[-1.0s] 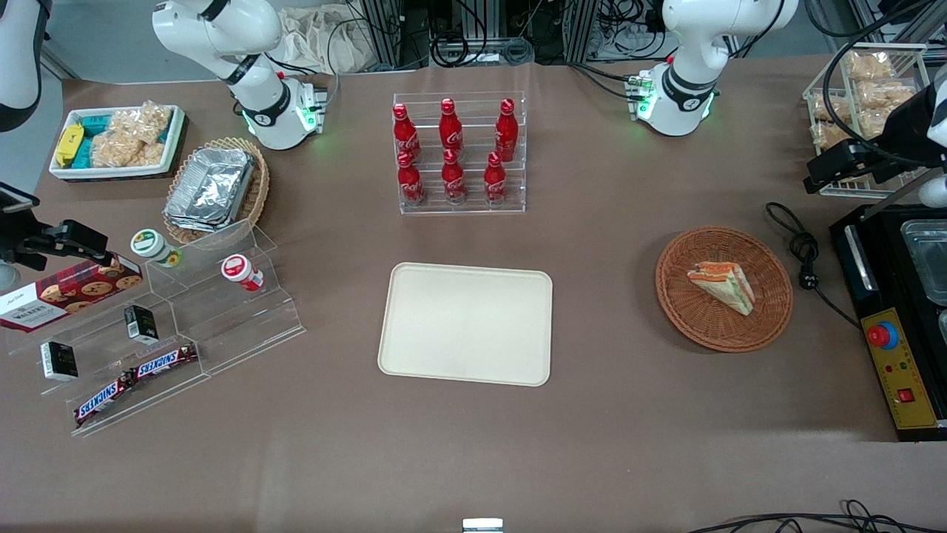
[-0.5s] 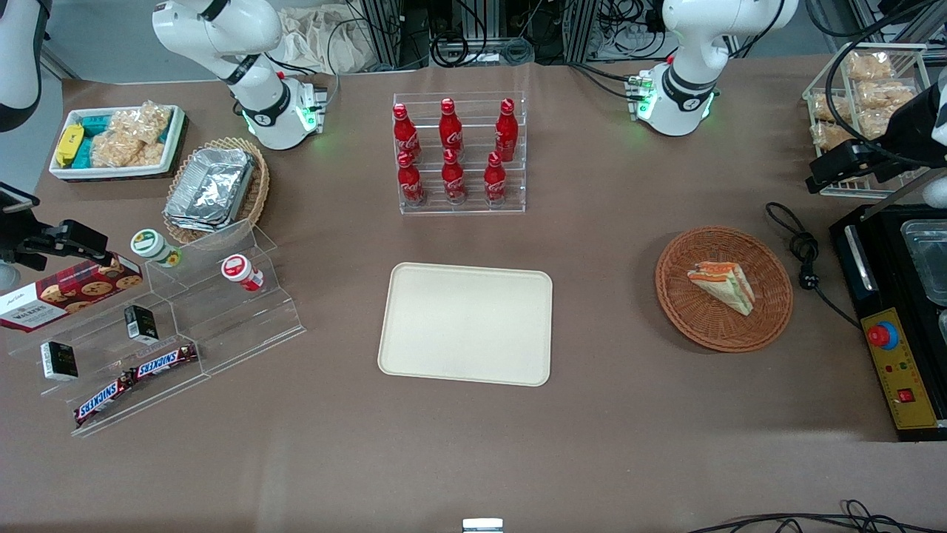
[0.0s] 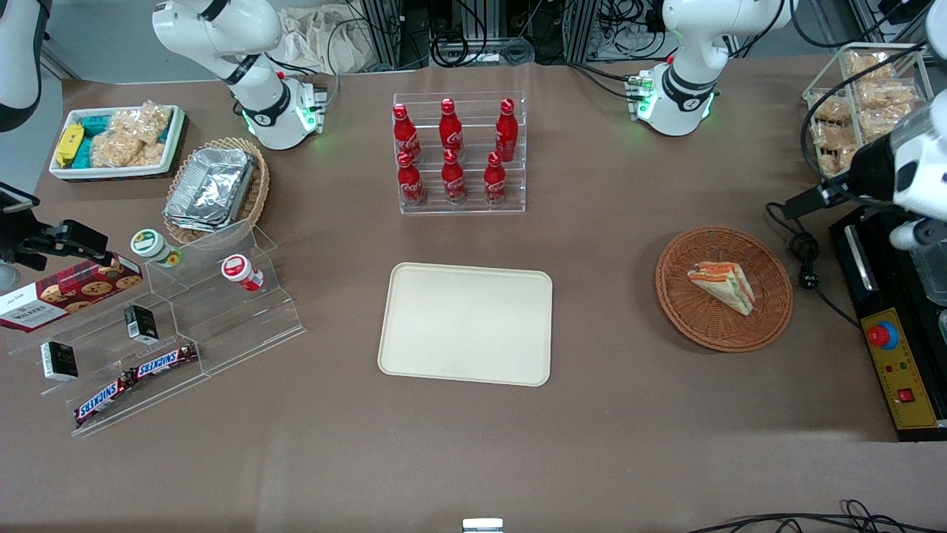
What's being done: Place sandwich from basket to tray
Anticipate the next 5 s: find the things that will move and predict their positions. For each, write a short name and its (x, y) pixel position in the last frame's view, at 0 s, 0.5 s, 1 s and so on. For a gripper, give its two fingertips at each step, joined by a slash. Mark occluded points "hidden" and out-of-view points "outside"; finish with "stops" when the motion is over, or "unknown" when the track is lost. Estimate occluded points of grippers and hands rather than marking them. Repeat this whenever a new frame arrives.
triangular sandwich: (722, 286) (722, 286) (722, 286) (722, 286) (725, 285) (729, 285) (717, 283) (652, 287) (575, 310) (551, 328) (536, 329)
gripper: (790, 223)/(838, 201) (761, 265)/(793, 236) (739, 288)/(763, 258) (726, 299)/(748, 269) (720, 300)/(740, 272) (723, 296)/(731, 284) (739, 286)/(746, 277) (644, 276)/(652, 272) (561, 303)/(569, 302) (539, 321)/(547, 322) (529, 319)/(537, 320)

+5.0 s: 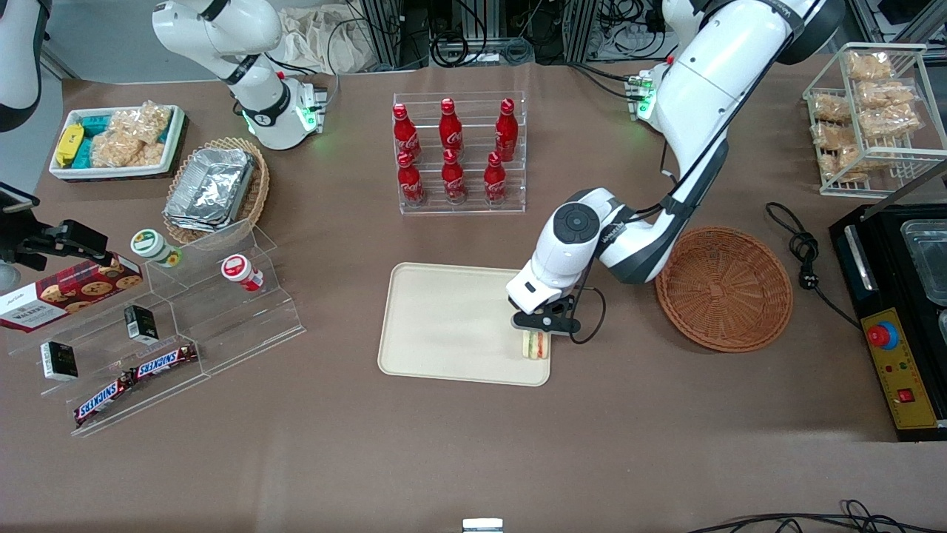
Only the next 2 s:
gripper: (528, 318)/(537, 319) (518, 315)/(536, 316) (530, 337)/(573, 333) (595, 333)/(640, 319) (673, 290)/(723, 277)

